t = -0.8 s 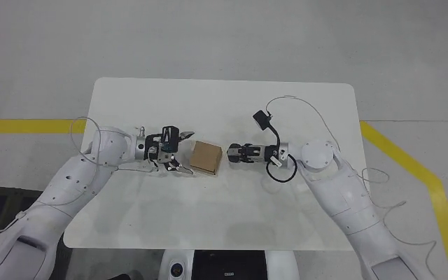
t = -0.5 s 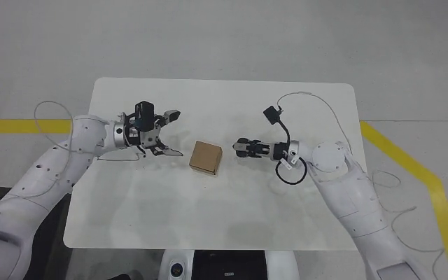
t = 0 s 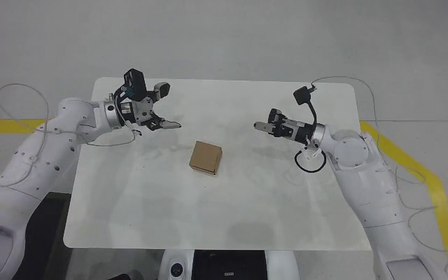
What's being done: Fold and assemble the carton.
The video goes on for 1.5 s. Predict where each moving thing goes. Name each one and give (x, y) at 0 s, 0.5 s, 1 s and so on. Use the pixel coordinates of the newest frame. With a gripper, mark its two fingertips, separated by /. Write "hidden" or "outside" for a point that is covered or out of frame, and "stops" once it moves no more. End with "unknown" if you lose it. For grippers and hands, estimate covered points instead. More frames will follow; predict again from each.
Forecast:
robot's left gripper: (168, 85)/(179, 127) (157, 72)/(175, 109) (151, 64)/(169, 100) (151, 64)/(169, 100)
robot's right gripper: (255, 126)/(266, 116) (276, 106)/(292, 93) (285, 97)/(303, 83) (285, 97)/(303, 83)

